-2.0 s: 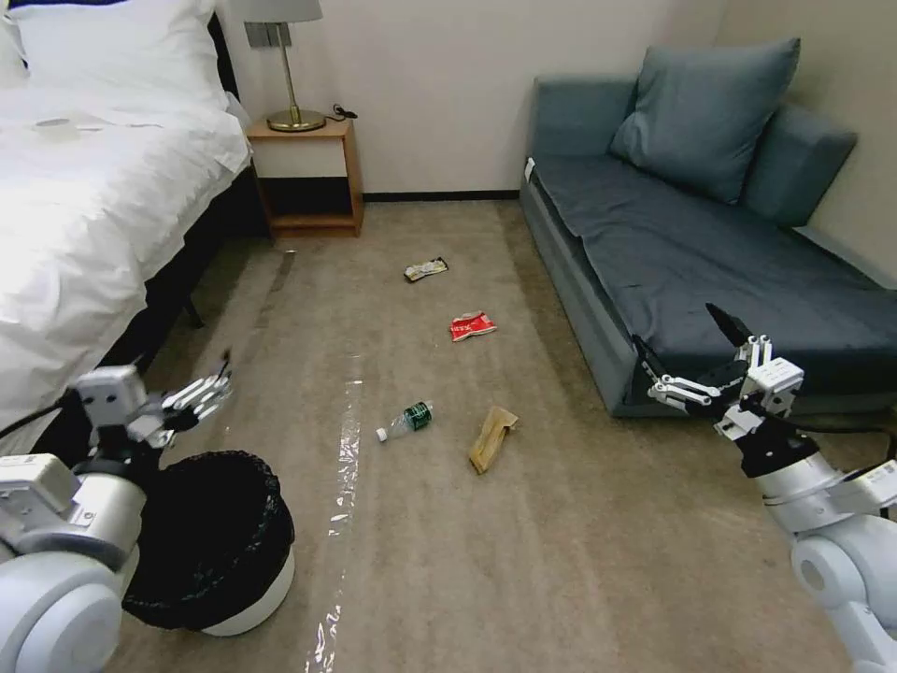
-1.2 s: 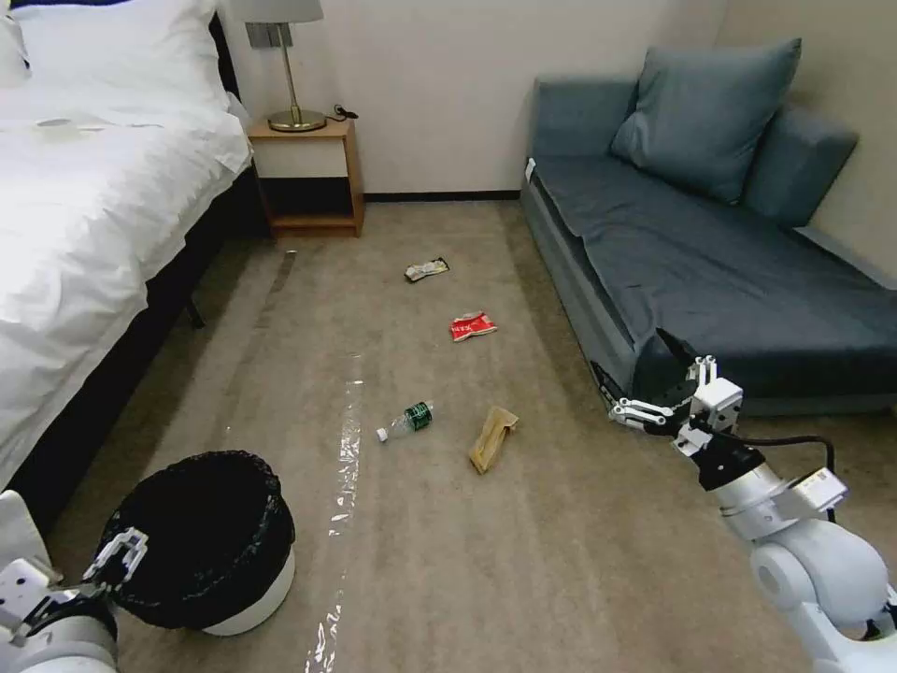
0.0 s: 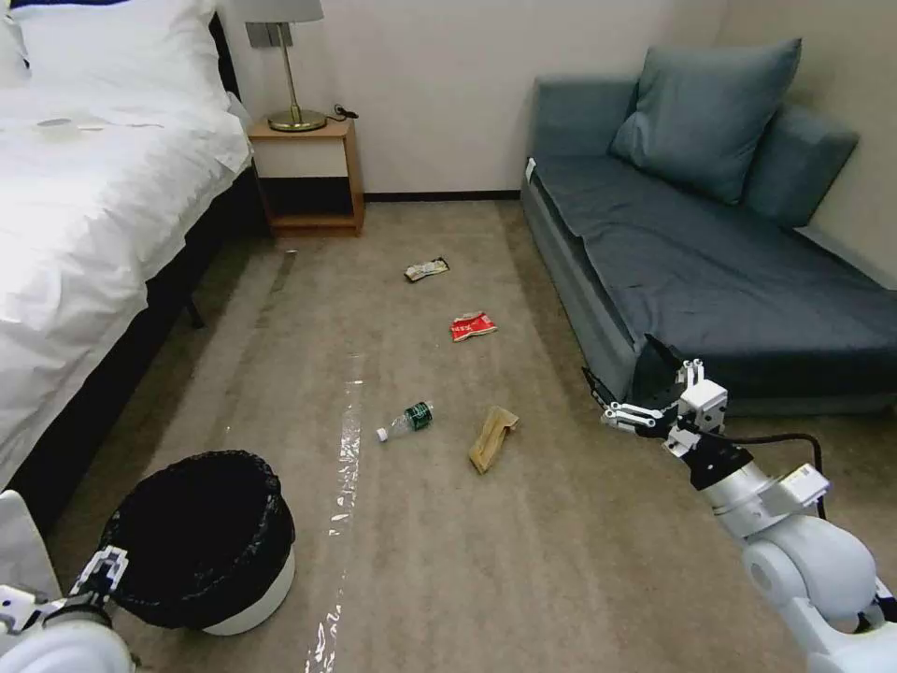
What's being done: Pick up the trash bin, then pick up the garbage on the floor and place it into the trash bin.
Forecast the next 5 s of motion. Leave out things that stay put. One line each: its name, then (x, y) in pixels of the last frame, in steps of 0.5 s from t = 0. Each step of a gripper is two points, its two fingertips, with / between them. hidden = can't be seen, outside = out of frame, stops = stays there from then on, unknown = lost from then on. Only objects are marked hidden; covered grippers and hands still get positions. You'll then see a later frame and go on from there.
white trash bin with black liner: (198, 543) (198, 543) (198, 543) (198, 543) (200, 542) (203, 534) (201, 422) (194, 318) (176, 334) stops
robot's left gripper: (52, 643)/(111, 557) (76, 644)/(128, 564) (106, 641)/(153, 567) (119, 641)/(164, 568) (140, 621)/(161, 586) (158, 603)/(159, 603) (154, 482)/(155, 482) (114, 313)/(114, 313) (94, 347)/(95, 347) (93, 359)/(93, 358) (97, 354)/(98, 354)
robot's right gripper: (648, 338)/(587, 372) (654, 333)/(592, 367) (651, 334)/(590, 368) (661, 334)/(597, 369) (664, 331)/(599, 368) (669, 331)/(603, 368) (678, 322)/(610, 357) (732, 302)/(658, 309) (738, 318)/(664, 316) (710, 332)/(641, 332) (703, 336)/(635, 337)

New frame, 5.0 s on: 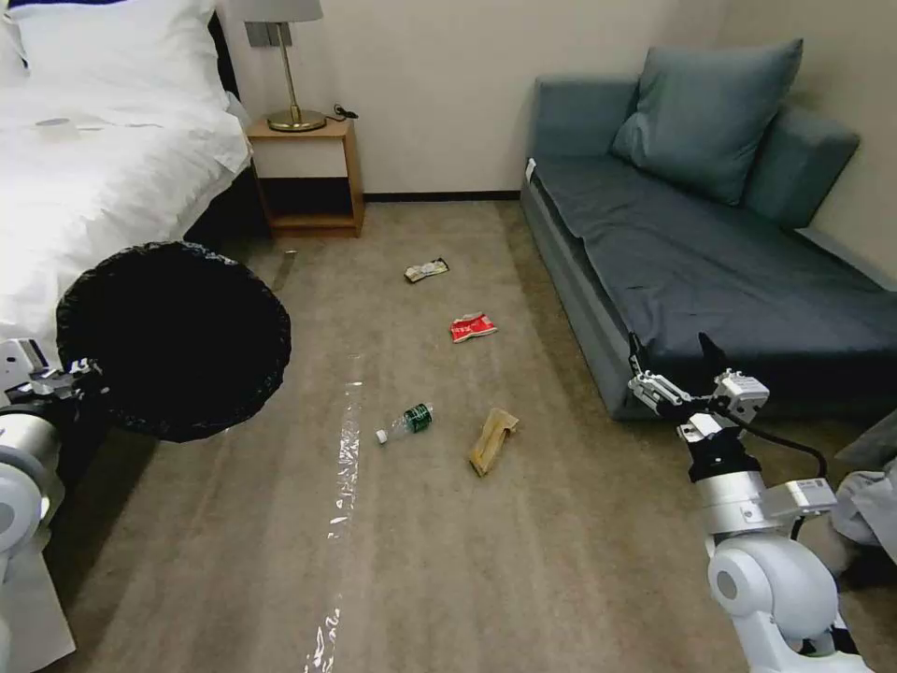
white trash bin with black liner: (174, 341) (171, 342) (172, 341) (172, 339) (175, 336) (178, 333) (180, 330) (188, 343) (196, 360) stops
brown paper bag: (492, 442) (493, 459) (495, 480) (499, 501) (502, 525) (504, 544) (504, 559) stops
clear plastic bottle with green label: (406, 423) (405, 439) (403, 458) (404, 477) (402, 499) (400, 516) (400, 530) stops
robot's left gripper: (97, 354)/(98, 354) (95, 355)/(95, 355) (96, 355)/(96, 355) (97, 355)/(97, 355) (102, 353)/(103, 353) (105, 352)/(105, 352) (106, 346)/(107, 345) (111, 360)/(111, 360) (117, 376)/(118, 376) stops
robot's right gripper: (703, 336)/(635, 337) (694, 340)/(627, 342) (685, 341)/(619, 346) (675, 342)/(609, 350) (673, 342)/(607, 352) (673, 343)/(606, 355) (624, 345)/(569, 394) (501, 446)/(511, 509) (500, 504)/(533, 549) (501, 518)/(534, 559) (475, 527)/(509, 567)

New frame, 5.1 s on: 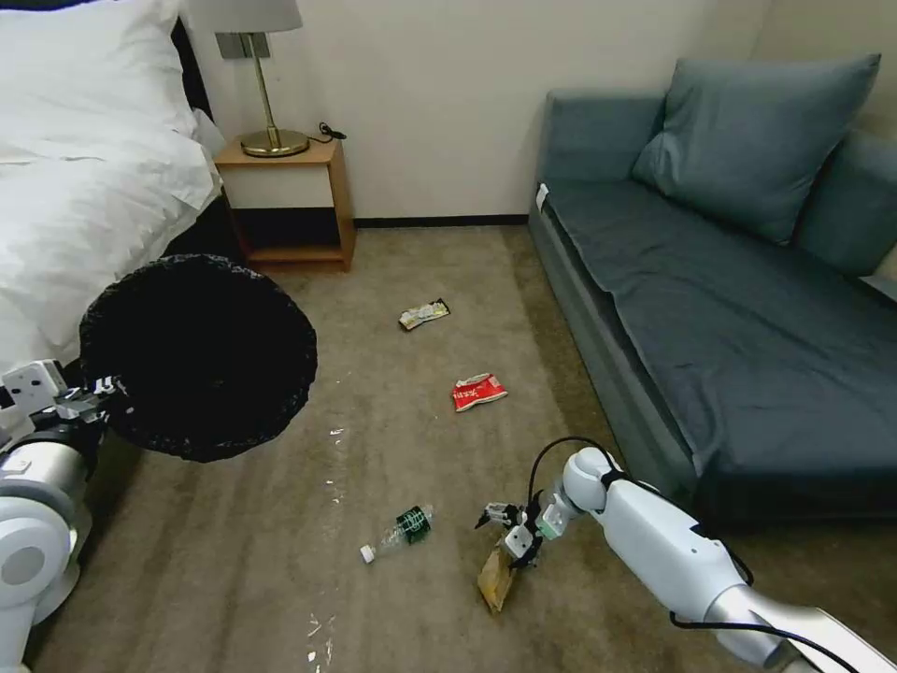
white trash bin with black liner: (198, 357) (202, 354) (205, 352) (205, 352) (212, 356) (229, 367) (265, 389) (273, 395) (274, 395) (263, 396) (241, 398)
brown paper bag: (505, 562) (504, 563) (502, 543) (499, 492) (470, 409) (402, 280) (255, 294) (237, 345) (284, 394) (287, 420) (264, 424)
robot's left gripper: (120, 369)/(120, 369) (122, 364)/(122, 364) (125, 362)/(126, 362) (125, 361)/(126, 361) (125, 366)/(125, 366) (154, 374)/(155, 374) (199, 396)/(199, 396) (205, 404)/(206, 403) (205, 401)/(205, 401) (174, 405)/(174, 404) (165, 405)/(165, 405)
robot's right gripper: (477, 527)/(511, 567) (487, 528)/(516, 562) (501, 539)/(512, 552) (504, 547)/(504, 547) (548, 384)/(548, 384) (452, 260)/(452, 260) (273, 299)/(273, 300) (267, 353)/(267, 353) (287, 365)/(283, 384) (289, 301)/(272, 365) (464, 300)/(455, 353)

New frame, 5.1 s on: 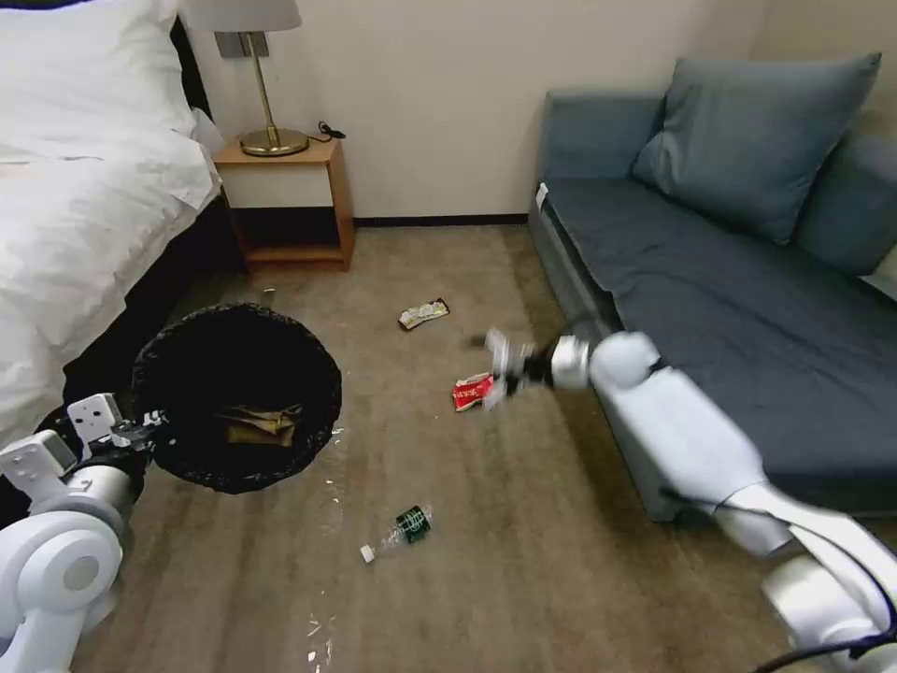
white trash bin with black liner: (237, 398) (239, 395) (241, 393) (245, 391) (247, 390) (249, 390) (251, 391) (251, 391) (251, 390) (256, 395) (261, 401)
brown paper bag: (259, 425) (263, 421) (267, 418) (270, 416) (273, 414) (276, 414) (278, 415) (278, 415) (278, 414) (280, 419) (283, 425)
clear plastic bottle with green label: (399, 533) (399, 533) (399, 533) (399, 533) (399, 533) (399, 533) (399, 533) (395, 527) (388, 516) (389, 428) (390, 340)
robot's right gripper: (461, 357)/(458, 408) (408, 481)/(431, 528) (400, 494)/(425, 537) (389, 501)/(415, 543) (391, 502)/(418, 543) (403, 499)/(429, 540) (407, 500)/(432, 541) (414, 512)/(427, 534) (406, 506)/(410, 514) (502, 426)/(504, 434) (595, 342)/(592, 351)

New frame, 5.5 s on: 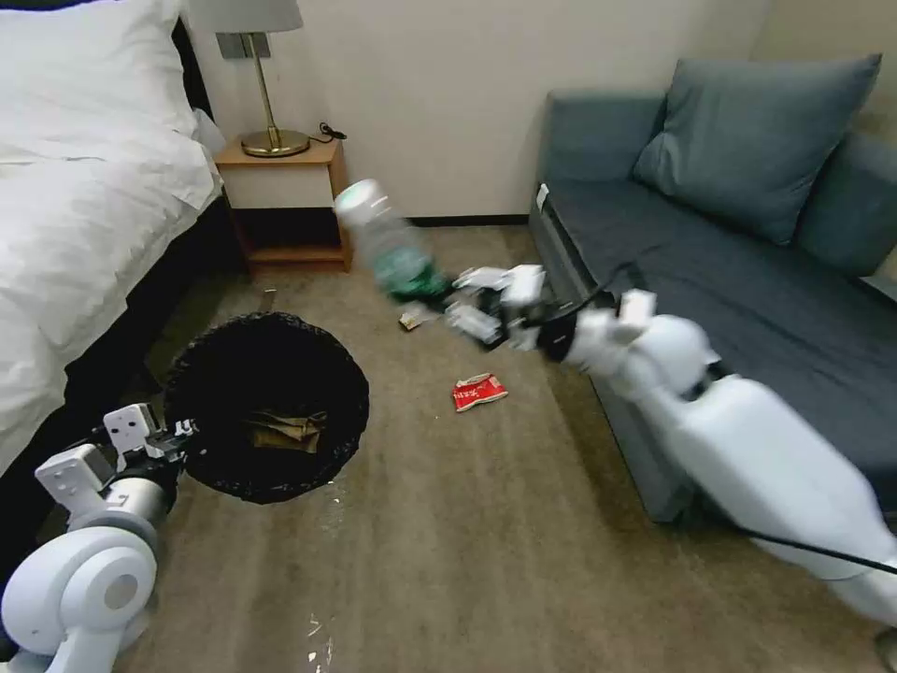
white trash bin with black liner: (266, 407) (277, 412) (282, 413) (286, 412) (268, 410) (251, 409) (230, 411) (221, 411) (226, 408) (230, 407) (234, 407)
brown paper bag: (286, 430) (294, 436) (298, 436) (301, 435) (286, 433) (270, 431) (249, 437) (241, 439) (247, 435) (251, 433) (255, 432)
clear plastic bottle with green label: (391, 252) (280, 340) (254, 379) (248, 405) (255, 419) (262, 433) (252, 444) (246, 445) (253, 442) (257, 440) (261, 439)
robot's left gripper: (194, 413)/(195, 413) (205, 417)/(206, 417) (215, 416)/(215, 416) (214, 416)/(215, 416) (212, 416)/(213, 416) (180, 410)/(180, 410) (148, 423)/(148, 423) (145, 427)/(146, 427) (152, 423)/(152, 423) (154, 422)/(155, 422) (161, 422)/(161, 422)
robot's right gripper: (403, 290)/(398, 304) (294, 366)/(291, 380) (280, 389)/(278, 402) (288, 383)/(279, 428) (313, 346)/(300, 419) (552, 180)/(490, 202) (587, 323)/(528, 338) (568, 351)/(513, 367) (560, 349)/(506, 367) stops

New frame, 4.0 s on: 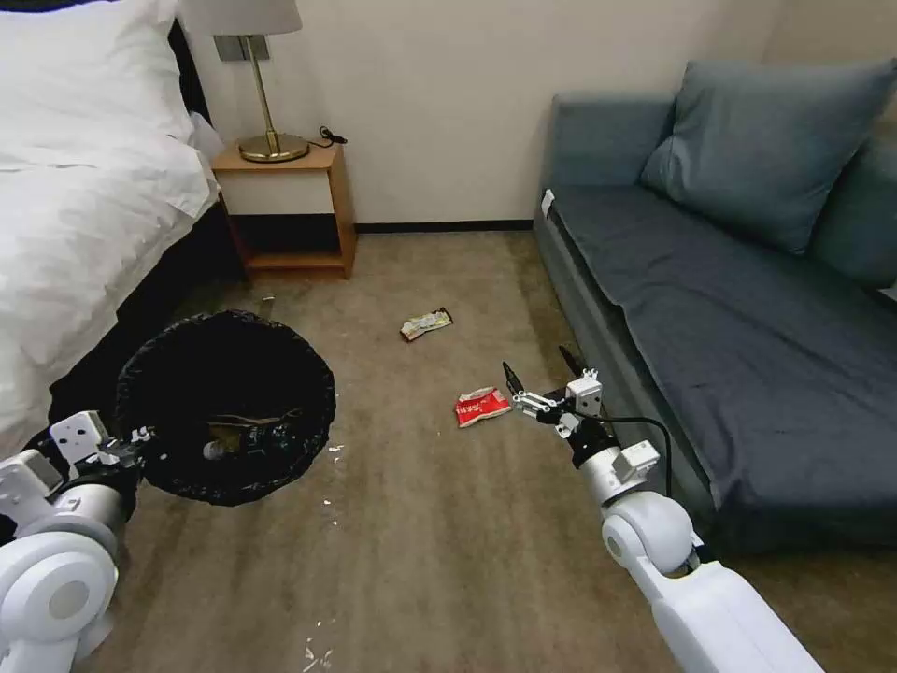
white trash bin with black liner: (226, 408) (230, 407) (234, 407) (240, 407) (244, 408) (247, 406) (248, 403) (253, 404) (258, 406) (263, 406) (268, 407)
brown paper bag: (247, 435) (251, 433) (255, 432) (259, 431) (262, 430) (265, 428) (266, 426) (271, 427) (276, 428) (282, 428) (285, 428)
clear plastic bottle with green label: (252, 442) (256, 440) (260, 439) (264, 439) (268, 438) (271, 437) (272, 435) (278, 435) (283, 436) (289, 436) (292, 436)
robot's left gripper: (151, 423)/(152, 423) (154, 422)/(154, 422) (160, 422)/(161, 422) (165, 421)/(165, 421) (168, 421)/(168, 420) (172, 420)/(173, 419) (173, 417)/(173, 417) (180, 416)/(180, 416) (188, 421)/(189, 421) (194, 421)/(194, 421) (202, 419)/(202, 419)
robot's right gripper: (561, 350)/(506, 367) (557, 351)/(503, 370) (556, 352)/(503, 373) (549, 363)/(496, 386) (544, 367)/(492, 392) (539, 376)/(489, 404) (527, 385)/(481, 421) (511, 447)/(523, 501) (481, 499)/(506, 547) (462, 501)/(486, 545) (484, 487)/(507, 530)

